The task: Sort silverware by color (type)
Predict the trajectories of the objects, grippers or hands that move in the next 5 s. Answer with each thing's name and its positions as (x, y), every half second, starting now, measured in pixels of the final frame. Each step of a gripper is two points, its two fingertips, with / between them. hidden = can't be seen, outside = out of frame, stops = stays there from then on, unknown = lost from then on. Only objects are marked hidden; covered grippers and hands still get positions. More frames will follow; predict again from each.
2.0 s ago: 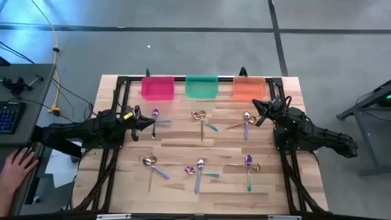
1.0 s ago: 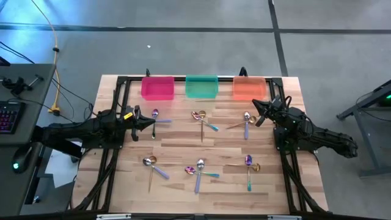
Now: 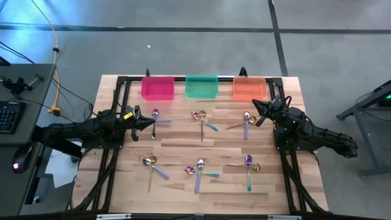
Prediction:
iridescent spoon with teal handle: (204, 121) (204, 121) (204, 121) (204, 121) (204, 121) (204, 121) (204, 121) (203, 120) hidden (250, 84) (249, 85)
robot's left gripper: (155, 121)/(155, 121) (153, 112)/(153, 112) (152, 108)/(152, 108) stops
robot's right gripper: (252, 100)/(252, 100) (254, 98)/(254, 98) (246, 100)/(246, 100) (227, 102)/(228, 101) (210, 113)/(212, 110) (204, 125)/(207, 121) (207, 122)/(208, 121) (207, 121)/(207, 121) (226, 103)/(227, 103) (253, 84)/(253, 84) (253, 87)/(253, 87)

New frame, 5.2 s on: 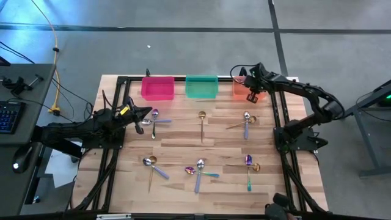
robot's left gripper: (152, 108)/(152, 108) (152, 108)/(152, 108) (153, 109)/(153, 109) (153, 109)/(153, 109) (153, 111)/(153, 111) (156, 113)/(156, 113) (160, 118)/(160, 118) (162, 123)/(162, 125) (163, 118)/(165, 123) (166, 118)/(168, 123) (168, 120)/(168, 121)
robot's right gripper: (252, 87)/(252, 87) (249, 90)/(249, 90) (248, 83)/(248, 83) (249, 84)/(249, 84) (243, 86)/(245, 84) (232, 102)/(232, 102) (222, 111)/(222, 110) (211, 119)/(211, 119) (209, 124)/(209, 123) stops

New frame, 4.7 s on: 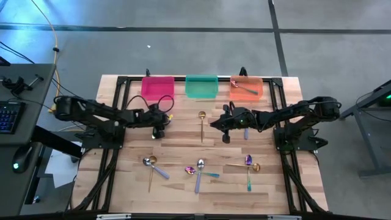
silver spoon with blue handle: (156, 122) (158, 117) hidden (158, 89) stops
robot's left gripper: (167, 118)/(168, 123) (168, 115)/(168, 116) (169, 85)/(169, 85) (167, 82)/(167, 83) (165, 78)/(167, 81) (171, 85)/(171, 86) (173, 99)/(173, 99) stops
robot's right gripper: (210, 126)/(210, 125) (210, 126)/(210, 125) (210, 126)/(210, 125) (210, 122)/(210, 121) (219, 105)/(219, 104) (226, 96)/(226, 96) (217, 111)/(217, 111) (237, 128)/(239, 124) (242, 125)/(243, 121) (239, 120)/(239, 119) (216, 95)/(216, 95)

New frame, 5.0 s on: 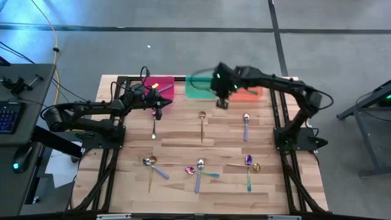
robot's left gripper: (172, 101)/(172, 101) (172, 101)/(172, 101) (172, 101)/(172, 101) (172, 101)/(172, 101) (172, 103)/(172, 103) (172, 105)/(172, 105) (174, 122)/(174, 122) (166, 147)/(166, 149) (160, 161)/(158, 166) (158, 167)/(156, 172) (157, 168)/(156, 170)
robot's right gripper: (216, 95)/(216, 95) (202, 86)/(202, 86) (204, 87)/(204, 87) (202, 85)/(202, 82) (184, 82)/(184, 82) (173, 84)/(173, 84) (192, 95)/(192, 95) (203, 111)/(203, 111) stops

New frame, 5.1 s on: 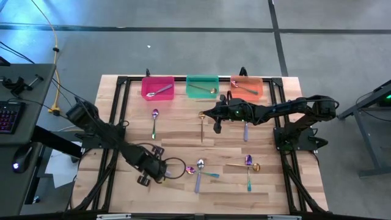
silver spoon with blue handle: (156, 168) (166, 129) (159, 90) stops
robot's left gripper: (158, 167)/(157, 168) (164, 125)/(164, 126) (159, 88)/(159, 89) (159, 88)/(159, 89) (158, 83)/(160, 87) (167, 82)/(167, 82) (171, 96)/(171, 96) (176, 118)/(176, 118) (173, 124)/(173, 124) (170, 124)/(170, 124) (168, 125)/(168, 125)
robot's right gripper: (203, 113)/(203, 113) (204, 113)/(204, 113) (204, 113)/(204, 113) (204, 112)/(204, 112) (204, 112)/(204, 112) (204, 112)/(204, 112) (204, 112)/(204, 112) (204, 112)/(204, 112) (204, 112)/(204, 112) (203, 111)/(203, 111) (208, 126)/(208, 126)

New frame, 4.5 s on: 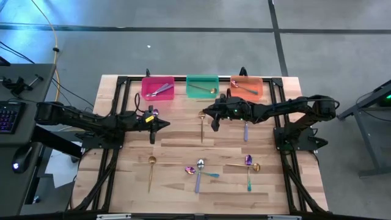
gold spoon: (245, 166) (245, 166) (245, 166) (244, 165) (237, 156) (230, 148) (220, 126) (208, 100) (202, 87) (203, 88) hidden
robot's left gripper: (170, 124)/(170, 124) (168, 125)/(168, 125) (168, 125)/(168, 125) (168, 126)/(168, 126) (168, 126)/(168, 126) (168, 126)/(168, 126) (167, 119)/(167, 119) stops
robot's right gripper: (203, 111)/(203, 111) (208, 126)/(208, 126) (227, 155)/(229, 151) (240, 168)/(242, 163) (242, 165)/(242, 164) (228, 154)/(228, 154) (210, 109)/(210, 109) (200, 84)/(200, 84) (202, 89)/(203, 88) (197, 90)/(197, 89) (189, 125)/(189, 125)

